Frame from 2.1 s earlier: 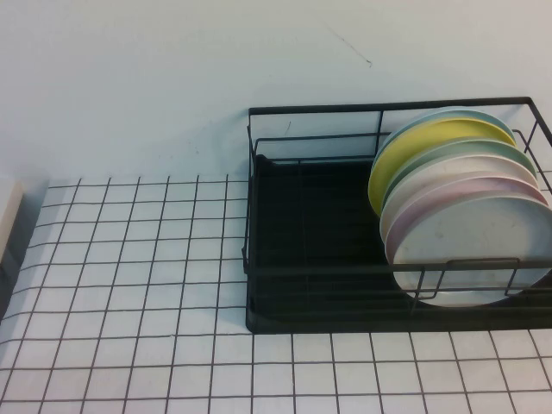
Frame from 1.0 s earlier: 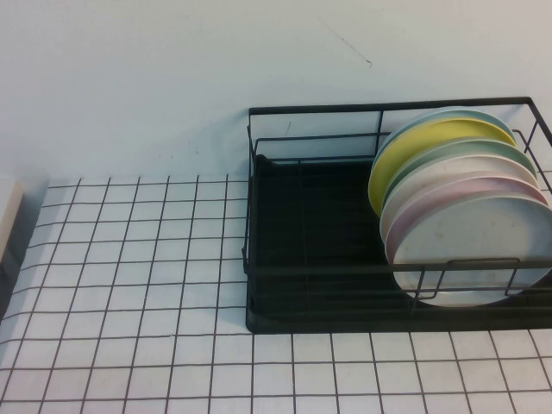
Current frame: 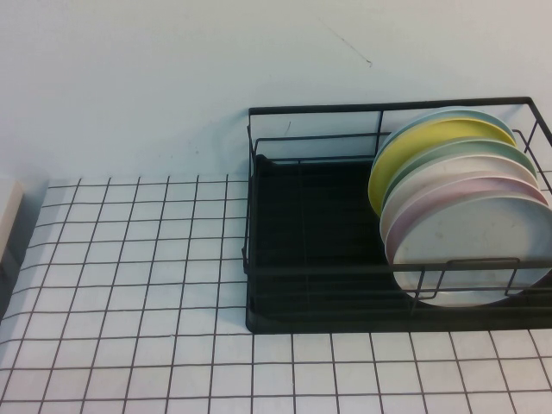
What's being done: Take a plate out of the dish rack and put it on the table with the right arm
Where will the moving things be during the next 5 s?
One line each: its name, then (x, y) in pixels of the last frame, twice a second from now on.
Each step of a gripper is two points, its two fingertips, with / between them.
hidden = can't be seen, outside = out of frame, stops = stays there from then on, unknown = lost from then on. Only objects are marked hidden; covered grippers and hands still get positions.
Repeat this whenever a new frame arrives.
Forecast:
right gripper: outside outside outside outside outside outside outside outside (532, 228)/(541, 191) (527, 223)/(535, 191) (524, 207)/(530, 186)

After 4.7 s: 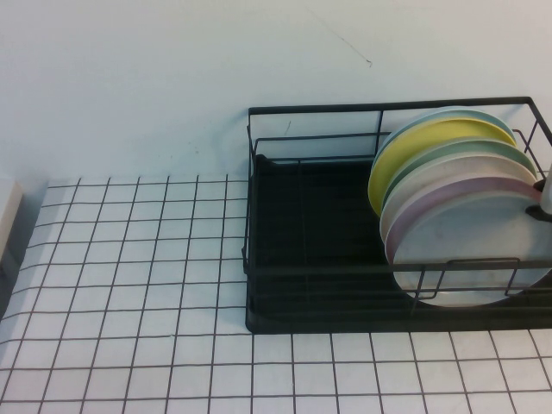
grey plate: (474, 248) (474, 247) (474, 248) (472, 244) (467, 199) (475, 231) (487, 350) (492, 379) (488, 382) (480, 387) (480, 387)
right gripper: (525, 210)/(533, 185) (523, 205)/(528, 187) (516, 206)/(523, 186) (511, 209)/(521, 189) (515, 172)/(525, 160) (536, 207)/(542, 207) (542, 326)/(547, 332) (540, 360)/(546, 368) outside outside outside

